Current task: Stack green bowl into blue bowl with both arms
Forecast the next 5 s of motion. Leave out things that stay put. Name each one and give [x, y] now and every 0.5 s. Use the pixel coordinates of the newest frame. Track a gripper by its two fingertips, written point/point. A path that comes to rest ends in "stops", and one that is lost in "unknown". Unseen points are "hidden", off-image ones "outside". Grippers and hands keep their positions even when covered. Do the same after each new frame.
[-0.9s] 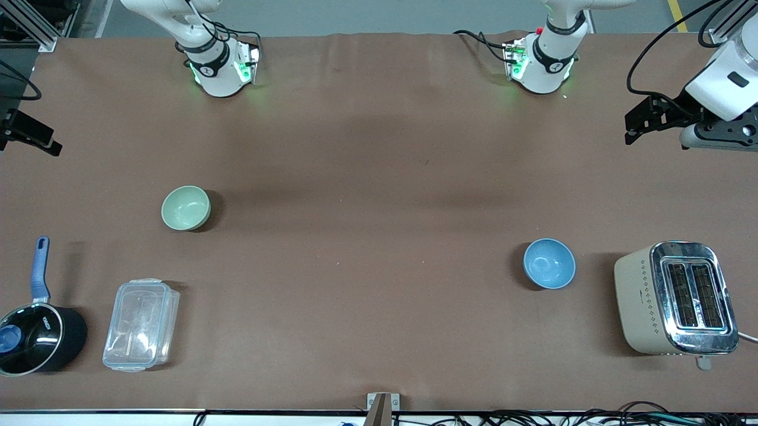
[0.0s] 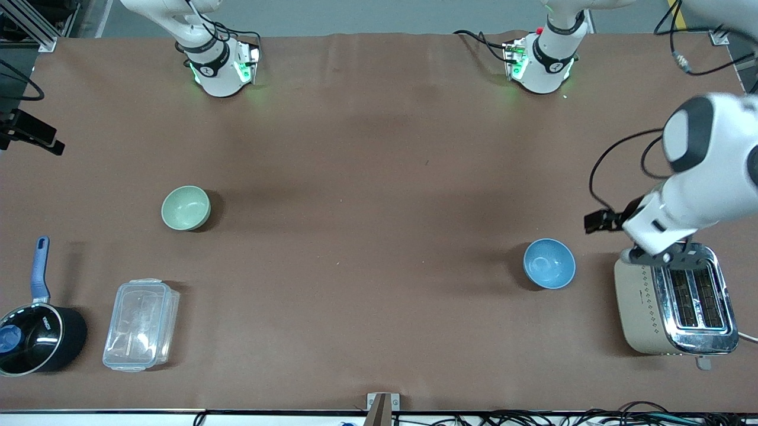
green bowl: [186, 208] [186, 208] [186, 208] [186, 208] [186, 208] [191, 206] [199, 201] [277, 200] [346, 203] [374, 206] [374, 206]
blue bowl: [550, 264] [550, 264] [540, 261] [484, 243] [428, 226] [371, 213] stops
robot's left gripper: [590, 229]/[632, 232] [564, 264]/[596, 265] [560, 261]/[574, 262] [556, 268]/[558, 268] [448, 225]/[451, 225] [391, 214]/[393, 214] [385, 218]/[394, 218] [417, 250]/[450, 246] [569, 255]/[614, 252] [624, 204]/[675, 200] [657, 157]/[710, 155]
robot's right gripper: [12, 146]/[62, 151] [76, 183]/[116, 188] [139, 196]/[171, 199] [150, 199]/[180, 201] [165, 204]/[183, 205] [169, 207]/[172, 208] [163, 199]/[165, 199] [254, 196]/[256, 196] [336, 200]/[338, 201] [354, 198]/[356, 199] [354, 199]/[356, 200]

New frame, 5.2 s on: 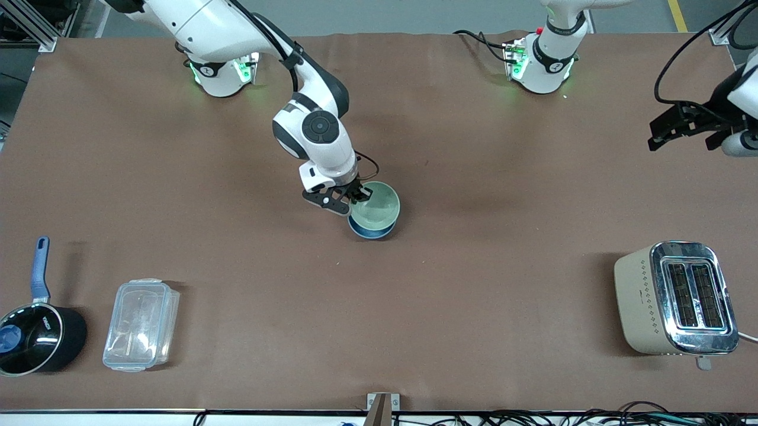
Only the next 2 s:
robot's left gripper: [652, 147]/[704, 146] [636, 142]/[687, 142] [625, 141]/[675, 142] stops
robot's right gripper: [353, 200]/[355, 200] [345, 202]/[362, 209] [265, 209]/[297, 225] [124, 192]/[164, 206] [2, 128]/[53, 138]

